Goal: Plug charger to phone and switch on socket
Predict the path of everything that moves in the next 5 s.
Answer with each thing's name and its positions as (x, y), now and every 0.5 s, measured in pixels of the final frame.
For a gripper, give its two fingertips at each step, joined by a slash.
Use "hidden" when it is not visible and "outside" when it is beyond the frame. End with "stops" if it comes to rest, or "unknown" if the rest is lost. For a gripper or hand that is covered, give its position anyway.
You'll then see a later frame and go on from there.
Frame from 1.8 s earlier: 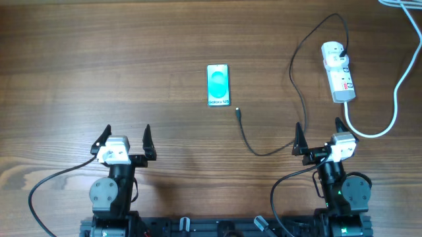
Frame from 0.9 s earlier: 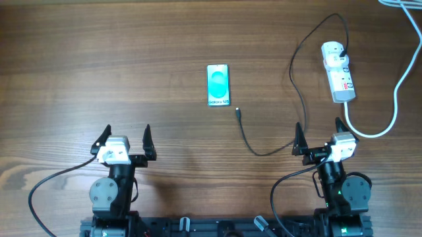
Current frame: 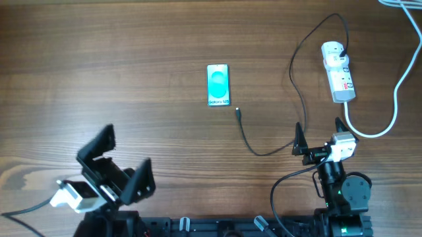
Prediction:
blue-screen smartphone: (218, 85) (218, 85) (218, 85) (218, 85) (218, 85) (218, 85) (218, 85) (218, 85) (218, 84) (209, 62) (208, 60)
robot's left gripper: (111, 125)/(147, 156) (143, 67)/(174, 59) (191, 69)/(225, 63) (199, 79)/(230, 75) (201, 81)/(231, 79) (205, 89)/(233, 89) (206, 91)/(231, 90) (209, 90)/(228, 90) (212, 91)/(229, 85) (208, 73)/(212, 53) (208, 71)/(211, 50)
robot's right gripper: (298, 123)/(335, 119) (298, 123)/(335, 119) (298, 123)/(335, 119) (298, 123)/(335, 119) (298, 123)/(335, 119) (298, 123)/(335, 119) (298, 123)/(335, 119) (298, 123)/(335, 119) (298, 123)/(335, 119) (298, 123)/(335, 119) (300, 108)/(328, 81)

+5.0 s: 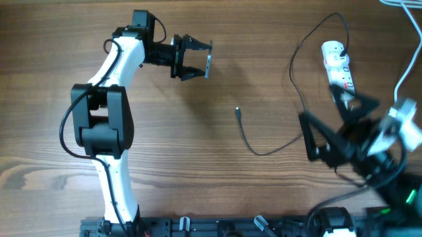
blue-screen smartphone: (208, 60) hidden hidden hidden hidden (230, 60) (226, 60) (221, 57) (220, 54) (214, 52) (202, 51)
robot's left gripper: (208, 71)/(211, 50) (212, 75)/(217, 55) (215, 76)/(221, 56) (216, 76)/(221, 56) (215, 75)/(221, 55) (214, 72)/(220, 47) (214, 64)/(216, 47) (215, 58)/(216, 51) (215, 54)/(215, 53) (211, 53)/(212, 52) (206, 52)/(207, 51)
robot's right gripper: (300, 108)/(328, 81) (203, 66)/(236, 65) (209, 68)/(228, 72) (213, 63)/(223, 65) (218, 62)/(220, 63) (223, 59)/(224, 60) (221, 54)/(221, 55) (217, 55)/(217, 56) (210, 50)/(213, 63) (240, 63)/(276, 73) (242, 108)/(272, 107)

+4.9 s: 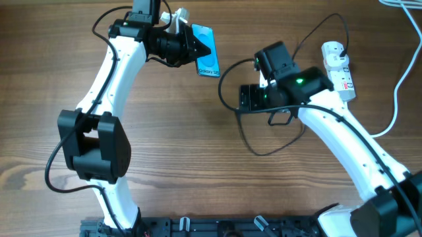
blue-screen smartphone: (206, 51) (175, 51) (159, 51) (160, 51) (170, 40) (200, 32) (223, 37) stops
black charger cable: (296, 89) (296, 89) (296, 89) (296, 88) (288, 81) (279, 74) (278, 73) stops
robot's left gripper: (208, 52)/(209, 52) (172, 51)/(172, 51) (160, 53)/(160, 53) (160, 55)/(160, 54) (174, 39)/(175, 38) (213, 38)/(213, 38) (225, 37)/(225, 37) stops
robot's right gripper: (242, 102)/(272, 101) (239, 121)/(252, 119) (238, 118)/(246, 116) (240, 120)/(243, 119) (224, 108)/(225, 108) (220, 89)/(220, 89) (224, 90)/(224, 90) (222, 85)/(222, 85) stops

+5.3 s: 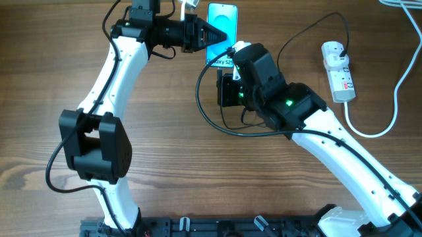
blue-screen smartphone: (222, 35) (220, 34) (218, 34) (216, 33) (215, 33) (213, 33) (212, 32) (207, 44) (203, 57) (215, 68) (226, 80)
black charger cable: (277, 70) (276, 70) (275, 70) (275, 69) (274, 69) (273, 69) (272, 68) (274, 76) (275, 83) (282, 85) (289, 88)
robot's left gripper: (225, 38)/(225, 37) (224, 37)/(224, 37) (222, 39)/(222, 39) (219, 37)/(219, 37) (219, 39)/(219, 39) (218, 38)/(218, 38) (216, 37)/(217, 37) (214, 44)/(215, 44) (206, 60)/(206, 59) (224, 77)/(224, 77) (236, 85)/(237, 84)
robot's right gripper: (220, 83)/(220, 83) (219, 81)/(219, 81) (216, 81)/(216, 81) (214, 78)/(214, 78) (213, 79)/(213, 79) (211, 78)/(211, 77) (211, 77)/(211, 77) (218, 57)/(238, 54) (265, 61)/(291, 70) (275, 71)/(302, 82) (274, 71)/(303, 81)

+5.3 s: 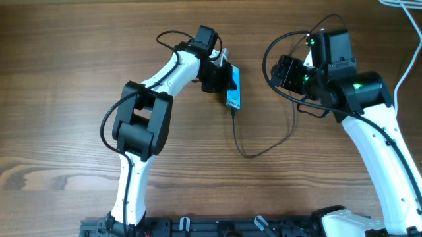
robot's left gripper: (235, 88)/(236, 88) (228, 92)/(237, 89) (202, 85)/(226, 77) (135, 62)/(166, 50) stops
robot's right gripper: (274, 70)/(303, 80) (273, 71)/(302, 81) (272, 72)/(305, 81) (365, 42)/(394, 66) (366, 67)/(385, 92) (355, 66)/(373, 90) (349, 68)/(367, 91) (348, 68)/(368, 90) (347, 68)/(369, 89) (346, 68)/(367, 88) (335, 67)/(357, 88)

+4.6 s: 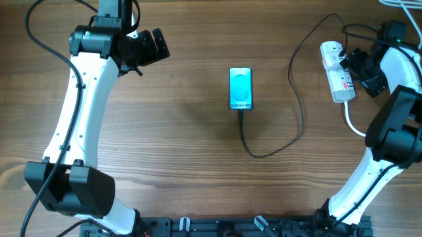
robot's left gripper: (133, 62)/(165, 50) (133, 62)/(165, 50) (133, 63)/(165, 50) (133, 62)/(165, 50) (133, 63)/(165, 50) (133, 62)/(165, 50) (133, 62)/(165, 50) (133, 62)/(165, 50) (133, 62)/(165, 50) (133, 62)/(165, 50) (123, 88)/(157, 78)
robot's right gripper: (344, 69)/(366, 89) (339, 55)/(363, 77) (362, 72)/(393, 99) (357, 107)/(385, 137) (320, 109)/(359, 110) (295, 127)/(333, 114) (298, 125)/(334, 117) (308, 121)/(345, 119) stops

